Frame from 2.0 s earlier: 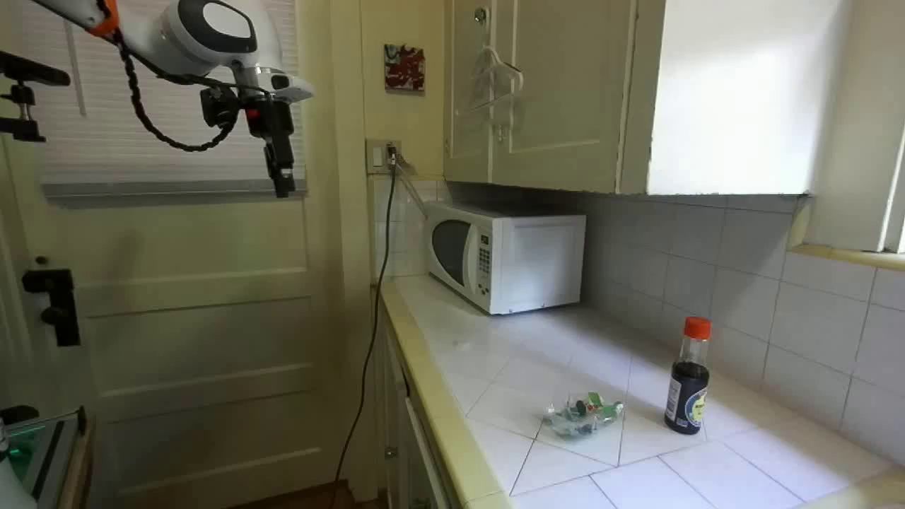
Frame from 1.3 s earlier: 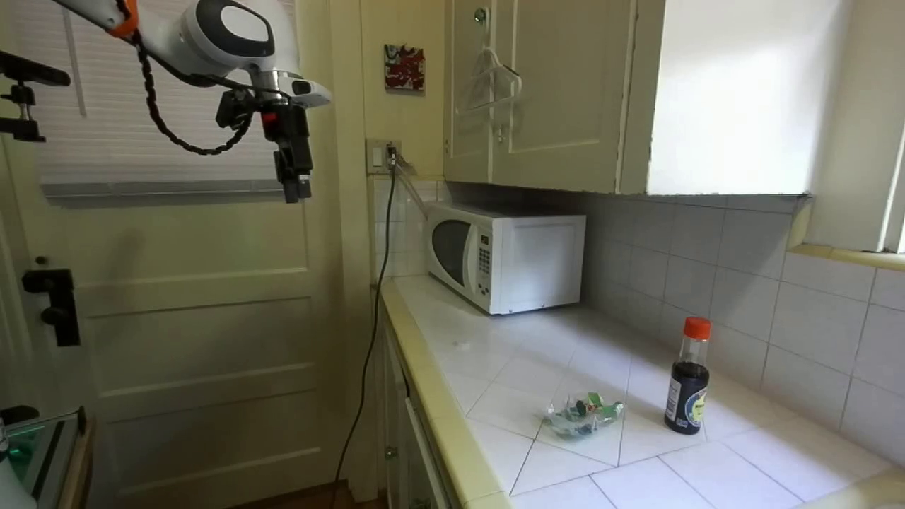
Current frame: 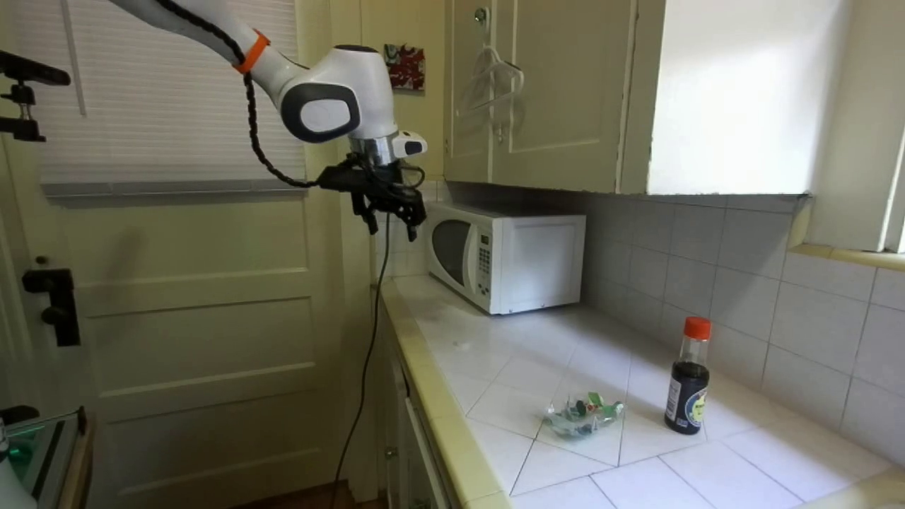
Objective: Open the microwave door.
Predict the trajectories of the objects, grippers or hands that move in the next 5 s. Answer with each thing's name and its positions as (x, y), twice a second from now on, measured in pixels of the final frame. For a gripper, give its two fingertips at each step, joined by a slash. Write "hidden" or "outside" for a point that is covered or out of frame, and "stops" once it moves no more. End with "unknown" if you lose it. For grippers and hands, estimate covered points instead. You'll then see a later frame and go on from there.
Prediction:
gripper: (412, 241)/(376, 235) (425, 251)/(390, 240) (424, 257)/(387, 248) (449, 298)/(407, 300) (472, 278)/(435, 288) (450, 296)/(415, 300) (444, 292)/(409, 296) (452, 273)/(418, 278) (462, 261)/(428, 266) (463, 252)/(429, 256) (466, 255)/(433, 252)

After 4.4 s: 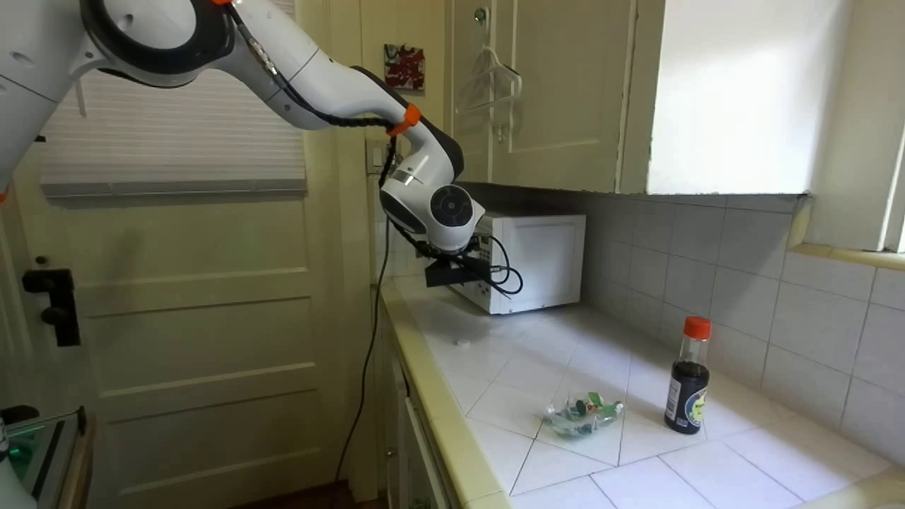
white microwave door: (451, 252) (451, 252) (451, 252) (451, 252) (450, 252) (446, 254) (438, 255) (428, 255) stops
gripper: (463, 253)/(429, 257) (465, 253)/(432, 252) (466, 265)/(435, 255) (472, 260)/(441, 248) (467, 263)/(438, 250) (464, 265)/(434, 253) (425, 276)/(395, 263) (421, 301)/(389, 291) (424, 308)/(388, 304) (427, 277)/(392, 284) (432, 251)/(398, 260)

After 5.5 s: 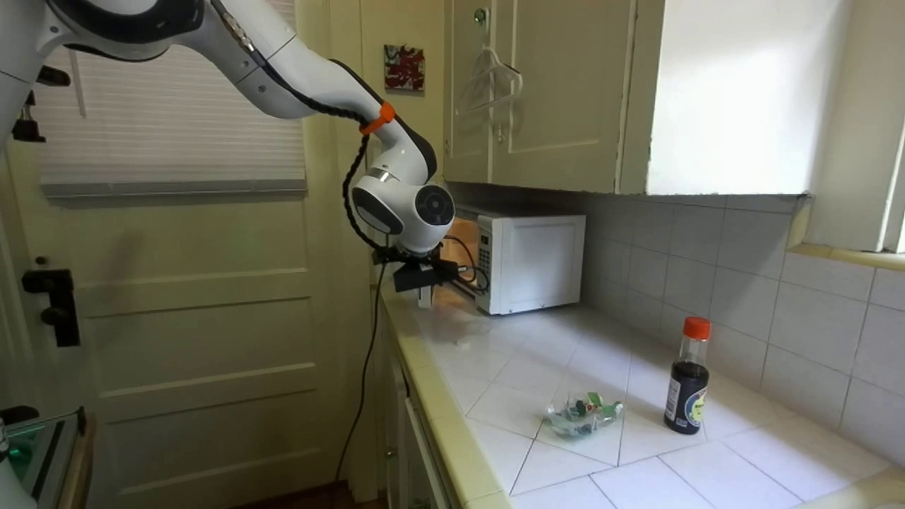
white microwave door: (427, 255) (427, 255) (427, 255) (425, 255) (420, 255) (416, 254) (410, 253) (407, 253) (407, 253) (406, 253) (400, 252)
gripper: (417, 258)/(383, 265) (415, 269)/(381, 271) (433, 276)/(398, 274) (443, 256)/(409, 255) (433, 253)/(400, 251) (403, 259)/(373, 254) (416, 279)/(384, 271) (439, 265)/(406, 258) (441, 260)/(408, 253) (437, 257)/(406, 250) (416, 264)/(387, 255)

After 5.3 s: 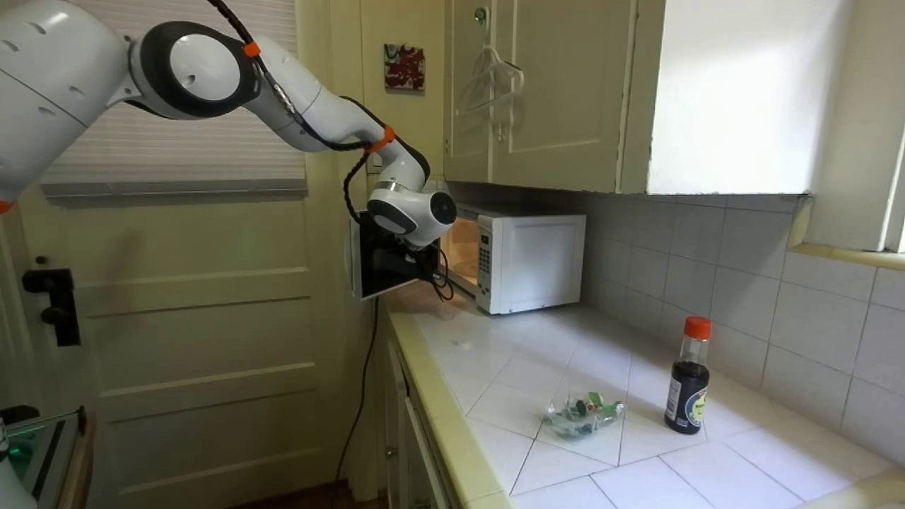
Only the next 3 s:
gripper: (402, 259)/(373, 250) (387, 249)/(360, 240) (402, 259)/(376, 249) (423, 293)/(395, 279) (418, 305)/(387, 289) (412, 304)/(383, 288) (398, 267)/(377, 255)

